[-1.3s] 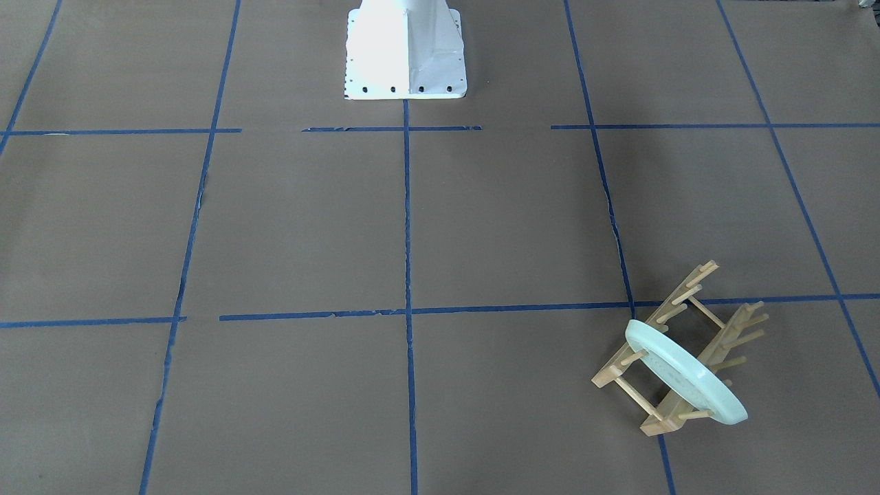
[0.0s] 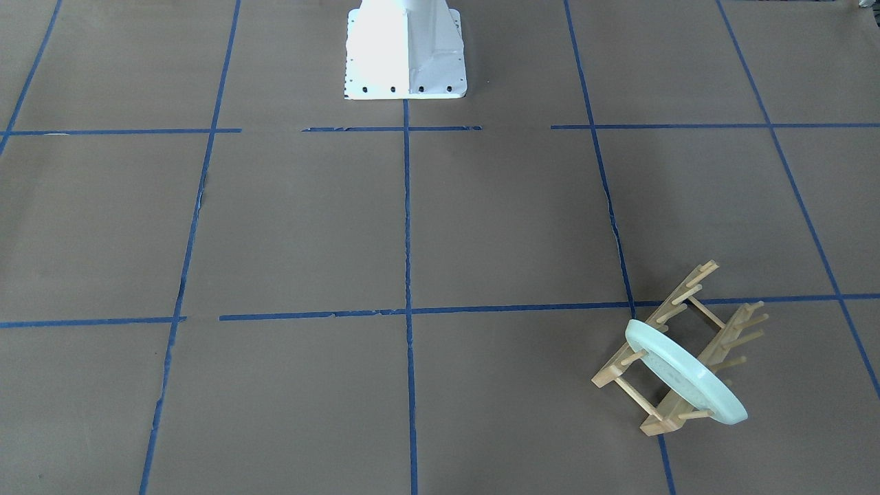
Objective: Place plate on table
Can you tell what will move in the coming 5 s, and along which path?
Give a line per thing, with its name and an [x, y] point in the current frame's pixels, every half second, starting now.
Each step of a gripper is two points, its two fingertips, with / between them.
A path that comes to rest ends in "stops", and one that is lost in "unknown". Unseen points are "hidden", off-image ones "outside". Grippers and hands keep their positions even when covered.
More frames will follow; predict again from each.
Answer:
light blue plate: [685, 371] [685, 371] [685, 371] [687, 371] [691, 371] [694, 370] [712, 347] [698, 304] [645, 258] [566, 217] [532, 201]
robot's left gripper: outside outside [834, 334]/[825, 354] [746, 357]/[746, 381] [719, 367]/[718, 390] [714, 381]/[714, 389] [733, 369]/[733, 370] [747, 314]/[747, 314] [643, 277]/[643, 278] [531, 240]/[530, 241] [510, 226]/[508, 228]

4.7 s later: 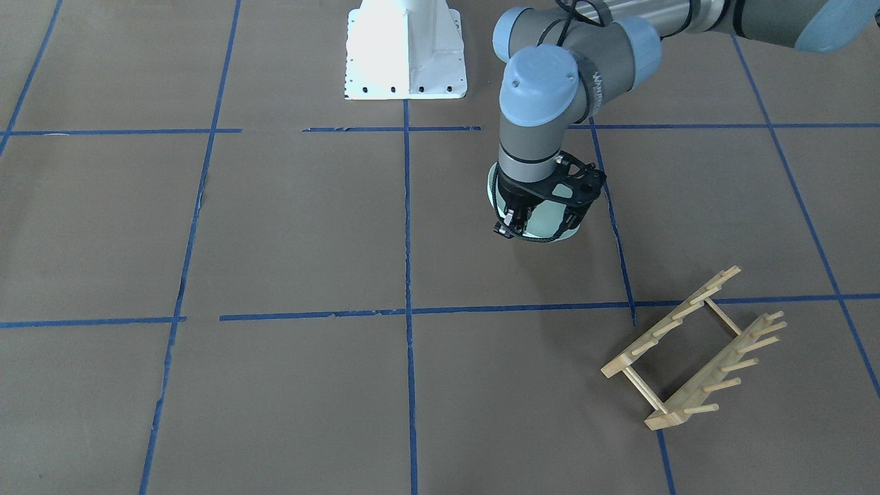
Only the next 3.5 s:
robot's left gripper: [518, 230]/[518, 231] [513, 219]/[503, 233] [563, 204]/[524, 235] [783, 224]/[726, 246] outside outside outside outside

